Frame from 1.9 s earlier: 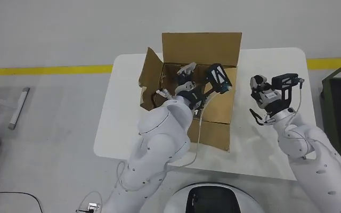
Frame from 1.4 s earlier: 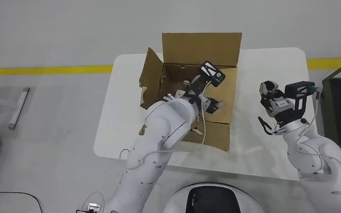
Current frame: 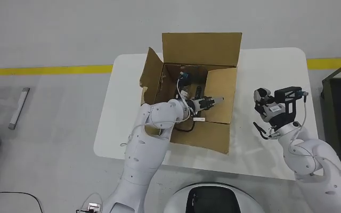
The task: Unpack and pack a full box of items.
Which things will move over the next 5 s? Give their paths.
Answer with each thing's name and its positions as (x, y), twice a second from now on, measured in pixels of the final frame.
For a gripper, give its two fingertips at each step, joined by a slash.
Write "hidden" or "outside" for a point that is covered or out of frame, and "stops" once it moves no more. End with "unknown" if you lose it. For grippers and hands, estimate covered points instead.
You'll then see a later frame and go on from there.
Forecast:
cardboard box: (194, 92) (194, 92) (195, 92) (195, 92) (196, 92) (199, 92) (204, 91) (208, 90) stops
clear plastic bottle with blue label: (182, 96) (182, 96) (182, 96) (182, 96) (182, 96) hidden hidden (190, 99) stops
green-handled adjustable wrench: (196, 101) (196, 101) (196, 101) (196, 101) (196, 101) hidden hidden (205, 101) stops
round metal flange: hidden hidden hidden hidden (204, 105) (206, 105) (209, 105) (213, 104) stops
robot's left gripper: (197, 103)/(224, 99) (206, 105)/(228, 93) (223, 90)/(256, 96) (246, 100)/(282, 122) (247, 108)/(283, 132) (246, 112)/(281, 135) (199, 81)/(233, 92) (165, 74)/(198, 87) (149, 78)/(180, 89) (150, 81)/(181, 91) (187, 73)/(221, 91)
robot's right gripper: (254, 91)/(254, 91) (266, 80)/(266, 80) (289, 64)/(302, 73) (289, 68)/(307, 74) (273, 77)/(290, 81) (266, 81)/(268, 82) (274, 79)/(275, 79) (281, 75)/(282, 75) (280, 79)/(280, 79) (278, 81)/(279, 81) (277, 74)/(318, 69)

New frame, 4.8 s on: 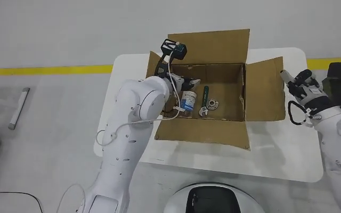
cardboard box: (208, 91) (208, 91) (208, 91) (208, 91) (208, 91) (208, 91) (208, 91) (210, 88) (210, 86) (210, 84) (216, 85)
clear plastic bottle with blue label: (188, 99) hidden (188, 99) hidden hidden hidden hidden hidden hidden (183, 58) (174, 53)
green-handled adjustable wrench: (204, 102) hidden hidden hidden (204, 102) (204, 102) (204, 102) (205, 99) (205, 97) (205, 96) (210, 96)
round metal flange: (212, 104) (212, 104) (212, 104) (212, 104) (212, 104) (212, 104) (212, 104) (212, 102) (212, 101) (212, 99) (217, 99)
robot's left gripper: (167, 70)/(201, 84) (197, 91)/(226, 113) (193, 94)/(222, 113) (190, 87)/(218, 104) (179, 89)/(207, 104) (176, 97)/(203, 109) (181, 98)/(200, 107) (186, 94)/(199, 99) (182, 79)/(197, 83) (176, 67)/(192, 70) (158, 53)/(176, 55)
robot's right gripper: (279, 72)/(301, 74) (277, 71)/(325, 59) (288, 59)/(296, 56) (282, 56)/(286, 55) (282, 61)/(287, 60) (278, 66)/(283, 65) (280, 66)/(285, 64) (288, 61)/(297, 59) (311, 56)/(336, 63) (279, 81)/(291, 88) (281, 85)/(281, 86)

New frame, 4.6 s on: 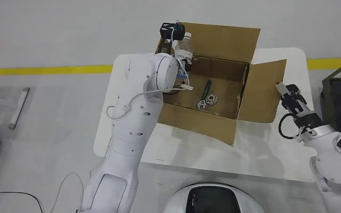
cardboard box: (210, 84) (217, 85) (224, 86) (229, 86) (234, 86) (232, 85) (230, 85) stops
clear plastic bottle with blue label: (183, 58) (172, 52) (162, 46) (157, 45) (154, 45) (148, 78) (155, 114) (155, 125) stops
green-handled adjustable wrench: (205, 95) (211, 96) (218, 97) (221, 97) (224, 97) (223, 97) (221, 97) stops
round metal flange: (212, 99) (218, 100) (225, 100) (229, 100) (232, 101) (231, 101) (229, 101) stops
robot's left gripper: (173, 63)/(190, 66) (155, 51)/(172, 52) (151, 50)/(169, 52) (151, 50)/(169, 52) (145, 50)/(163, 53) (139, 83)/(154, 86) (146, 116)/(160, 119) (143, 124)/(162, 127) (135, 109)/(166, 112) (128, 46)/(169, 51) (151, 61)/(187, 68)
robot's right gripper: (276, 83)/(284, 88) (287, 83)/(287, 83) (299, 78)/(299, 78) (307, 77)/(307, 77) (310, 78)/(310, 78) (308, 77)/(308, 77) (306, 79)/(306, 80) (307, 79)/(307, 79) (308, 78)/(308, 78) (305, 80)/(305, 80) (306, 83)/(306, 83)

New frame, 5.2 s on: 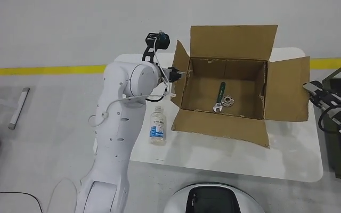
cardboard box: (229, 86) (230, 86) (232, 87) (228, 92) (226, 95) (223, 96) stops
green-handled adjustable wrench: (220, 97) (220, 98) (222, 99) (219, 104) (218, 106) stops
round metal flange: (228, 101) (228, 101) (230, 102) (227, 108) stops
robot's left gripper: (153, 70)/(187, 76) (172, 84)/(177, 85) (179, 86)/(179, 86) (172, 90)/(172, 90) (166, 97)/(173, 97) (136, 95)/(167, 98) (133, 91)/(166, 93) (125, 81)/(159, 78) stops
robot's right gripper: (303, 84)/(303, 84) (302, 82)/(302, 82) (309, 76)/(309, 76) (306, 81)/(306, 81) (303, 85)/(303, 85) (300, 90)/(300, 91) (316, 75)/(314, 86) (315, 53)/(311, 58) (233, 102)/(234, 102) (228, 106)/(229, 106) (225, 95)/(226, 95)

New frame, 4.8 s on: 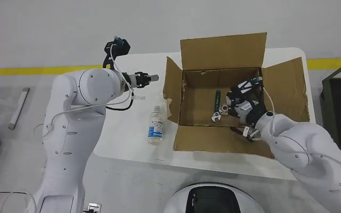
robot's right gripper: (225, 98)/(225, 97) (226, 97)/(226, 97) (227, 96)/(227, 96) (216, 97)/(226, 94) (210, 98)/(225, 95) (203, 102)/(217, 100) (205, 102)/(219, 99) (208, 102)/(216, 101) (211, 101)/(213, 101) (211, 91)/(212, 91) (227, 71)/(228, 71)

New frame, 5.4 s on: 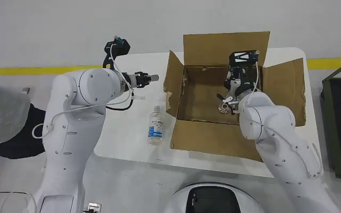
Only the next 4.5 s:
green-handled adjustable wrench: (233, 83) (249, 73) (277, 82) (308, 95) (319, 115) (303, 143) (293, 149) (290, 150) stops
robot's right gripper: (230, 73)/(231, 73) (243, 65)/(245, 65) (302, 55)/(304, 56) (330, 76)/(332, 77) (322, 108)/(324, 109) (303, 138)/(305, 138) (294, 143)/(296, 143) (292, 129)/(313, 134) outside (258, 73)/(259, 73)

